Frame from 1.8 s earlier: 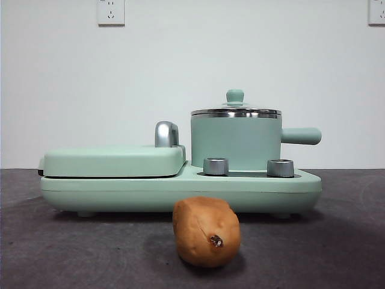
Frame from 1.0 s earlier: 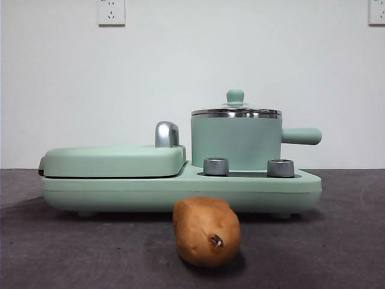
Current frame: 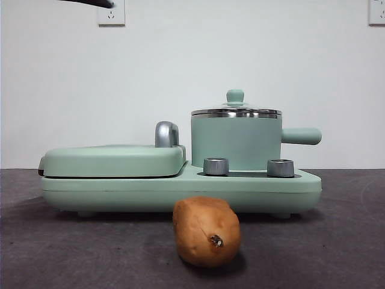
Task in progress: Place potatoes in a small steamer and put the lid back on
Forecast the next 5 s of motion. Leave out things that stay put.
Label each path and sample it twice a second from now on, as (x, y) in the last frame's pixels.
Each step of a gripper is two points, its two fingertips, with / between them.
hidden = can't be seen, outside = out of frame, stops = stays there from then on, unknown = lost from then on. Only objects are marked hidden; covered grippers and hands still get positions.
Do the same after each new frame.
glass lid with green knob: (236, 106) (236, 106) (236, 106) (236, 106) (236, 106) (237, 106) (238, 106) (239, 100) (218, 62) (173, 25) (139, 10)
left gripper: (112, 7)/(141, 0) (195, 18)/(227, 1) (211, 78)/(245, 64) (219, 89)/(252, 78) (223, 100)/(254, 92) (226, 103)/(252, 101) (229, 102)/(249, 102) (230, 94)/(250, 93) (209, 53)/(230, 50) outside outside

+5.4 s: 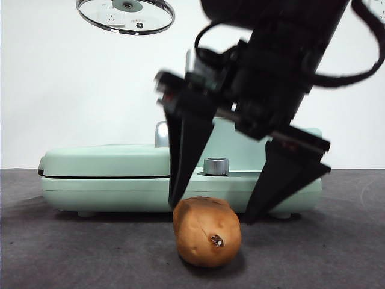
glass lid with green knob: (126, 13) (124, 14) (120, 16) (119, 16) (119, 16) (124, 16) (164, 29) (205, 59) (241, 95) (238, 103) (236, 103)
orange-brown potato: (206, 232) (207, 228) (212, 54) (232, 82) hidden hidden hidden hidden hidden hidden hidden
left gripper: outside outside outside outside outside outside (169, 19)/(192, 17) (195, 47)/(217, 45) (232, 86)/(253, 84) (229, 98)/(249, 96) (227, 96)/(247, 95)
right gripper: (172, 208)/(247, 223) (178, 224)/(226, 215) (193, 51)/(232, 51) (219, 81)/(247, 77) (222, 116)/(247, 114) (246, 50)/(278, 55) (316, 7)/(343, 11) (356, 17)/(372, 26) (379, 40)/(384, 60) stops

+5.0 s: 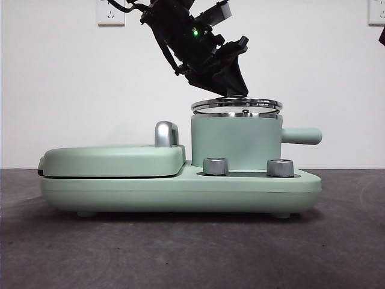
left gripper: (227, 96)/(247, 95) (226, 99)/(247, 98) (228, 101)/(248, 99) (228, 103)/(253, 101) (206, 72)/(239, 62) (173, 21)/(203, 0) outside outside outside outside outside
right gripper: (379, 40)/(384, 60) (379, 40)/(384, 60) (379, 40)/(384, 60) (379, 40)/(384, 60) (378, 39)/(384, 59) (371, 32)/(384, 51) (359, 18)/(384, 32) (351, 10)/(384, 21) outside outside outside

